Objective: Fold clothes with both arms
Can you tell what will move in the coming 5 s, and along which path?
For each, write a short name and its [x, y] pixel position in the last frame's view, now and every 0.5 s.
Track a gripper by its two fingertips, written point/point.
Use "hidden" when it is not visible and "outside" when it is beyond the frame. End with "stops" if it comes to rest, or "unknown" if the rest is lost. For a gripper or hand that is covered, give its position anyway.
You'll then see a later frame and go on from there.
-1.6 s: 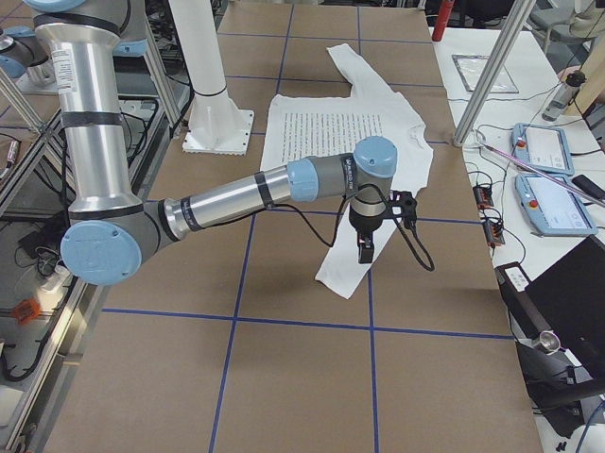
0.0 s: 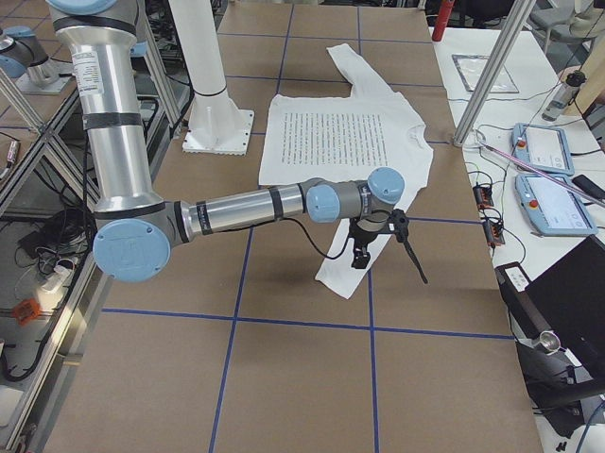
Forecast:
white long-sleeved shirt: [354, 151] [354, 151] [354, 151] [354, 151] [354, 151] [354, 151] [354, 150] [353, 148] [352, 143] [351, 137] [350, 133]
robot's right gripper: [351, 237]/[355, 265] [350, 258]/[352, 285] [346, 272]/[346, 298] [344, 277]/[343, 301] [343, 278]/[342, 300] [344, 283]/[344, 297] [347, 284]/[347, 285] [351, 258]/[351, 258] [351, 185]/[351, 185] [367, 121]/[367, 121] [370, 93]/[370, 93]

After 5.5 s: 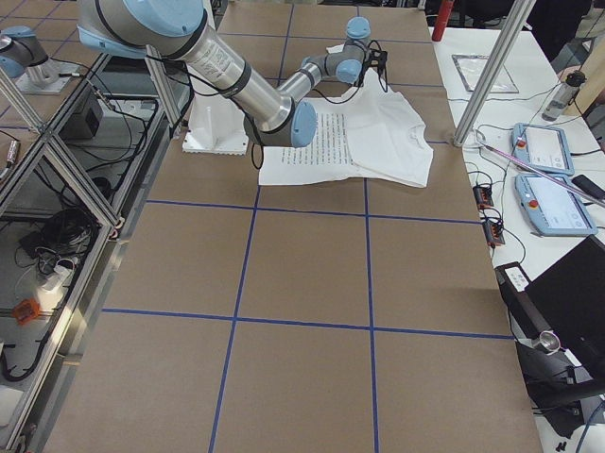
robot's left gripper: outside outside outside [347, 12]/[344, 17] [347, 30]/[345, 36] [346, 38]/[345, 44] [344, 43]/[343, 48] [343, 46]/[342, 49] [347, 47]/[347, 47] [351, 46]/[351, 46] [350, 71]/[350, 71]
robot's right gripper: [361, 86]/[361, 86] [356, 80]/[355, 81] [355, 63]/[351, 74] [373, 64]/[364, 83] [390, 100]/[380, 121] [390, 110]/[382, 130] [389, 110]/[381, 130] [387, 108]/[379, 129] [384, 112]/[375, 132] [380, 119]/[372, 140] [382, 142]/[374, 163]

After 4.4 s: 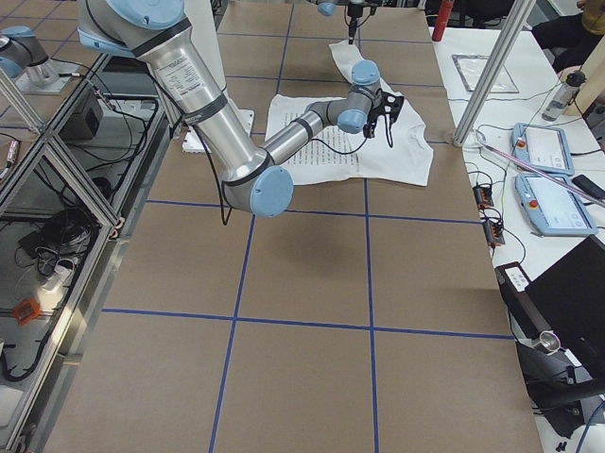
robot's left gripper: [350, 45]/[350, 46] [351, 61]/[351, 61] [347, 105]/[347, 105] [340, 139]/[340, 139] [342, 145]/[342, 146] [340, 141]/[344, 143] [340, 125]/[344, 126] [340, 99]/[341, 100] [339, 92]/[340, 94] [338, 88]/[339, 89] [337, 86]/[338, 87]
robot's right gripper: [381, 116]/[372, 137] [381, 135]/[373, 156] [381, 165]/[374, 188] [375, 186]/[369, 210] [374, 190]/[368, 214] [374, 186]/[367, 211] [348, 161]/[339, 183] [300, 147]/[288, 166] [275, 163]/[262, 177] [270, 172]/[257, 186] [268, 173]/[256, 185]

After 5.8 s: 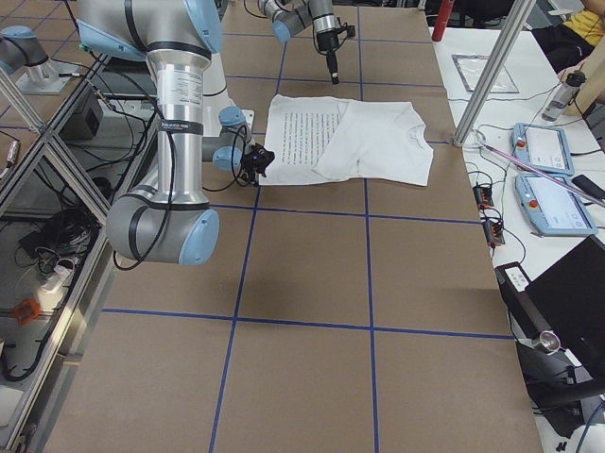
robot's left gripper: [336, 85]/[336, 85] [335, 85]/[336, 85] [325, 82]/[327, 85] [295, 80]/[297, 87] [282, 89]/[284, 97] [281, 94]/[282, 99] [280, 95]/[281, 99] [278, 96]/[279, 100] [275, 96]/[275, 96] [270, 89]/[270, 89] [266, 83]/[266, 83]
robot's right gripper: [264, 178]/[257, 185] [262, 181]/[260, 183] [263, 178]/[263, 178] [263, 175]/[262, 176] [262, 174]/[262, 175] [263, 173]/[263, 174] [266, 172]/[265, 173] [266, 171]/[266, 172] [268, 167]/[268, 167] [263, 153]/[263, 153] [254, 146]/[254, 146]

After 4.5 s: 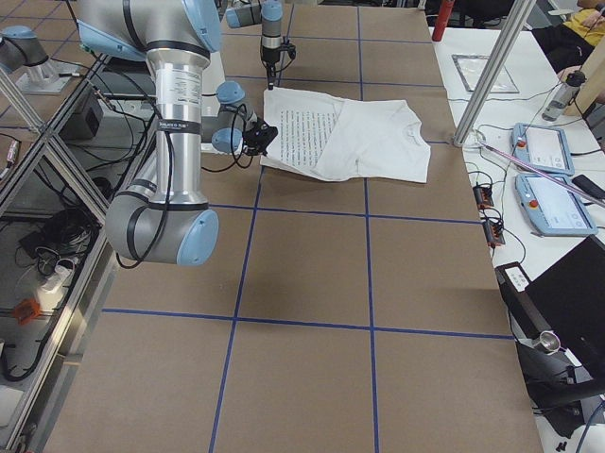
white long-sleeved shirt: [343, 137] [341, 135] [342, 134] [352, 136] [361, 138] [369, 139] [371, 137] stops
robot's left gripper: [270, 89]/[270, 89] [265, 83]/[265, 83] [283, 75]/[283, 75] [320, 71]/[320, 71] [345, 71]/[345, 71] [364, 80]/[364, 80] [377, 85]/[377, 85] [384, 86]/[384, 86] [386, 88]/[386, 88] [388, 86]/[388, 87] [399, 72]/[400, 73]
robot's right gripper: [263, 152]/[263, 152] [254, 146]/[254, 146] [275, 143]/[274, 143] [317, 135]/[316, 135] [352, 140]/[351, 140] [384, 147]/[384, 147] [405, 159]/[405, 160] [408, 166]/[408, 167] [411, 169]/[410, 169] [411, 168]/[411, 168] [416, 164]/[408, 172]

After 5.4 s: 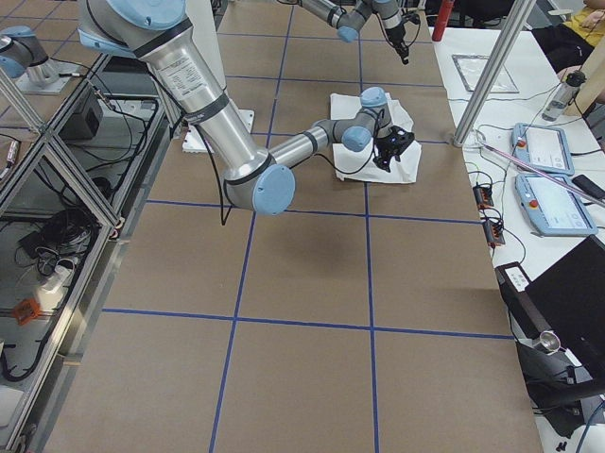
white long-sleeved shirt: [374, 139] [374, 139] [374, 139] [374, 139] [374, 139] [370, 140] [336, 150] [300, 160] [296, 161] stops
robot's left gripper: [405, 64]/[406, 65] [406, 62]/[407, 63] [406, 61]/[408, 62] [405, 62]/[407, 63] [405, 62]/[406, 63] [405, 63]/[406, 64] [390, 70]/[391, 70] [361, 75]/[362, 75] [334, 86]/[337, 86] [305, 102]/[308, 104] [295, 109]/[299, 112]
robot's right gripper: [399, 162]/[390, 172] [351, 164]/[341, 174] [340, 165]/[329, 176] [344, 169]/[333, 180] [344, 173]/[340, 177] [331, 160]/[331, 160] [276, 147]/[276, 147] [222, 151]/[221, 151] [237, 141]/[223, 149] [313, 125]/[296, 138] [332, 127]/[317, 141]

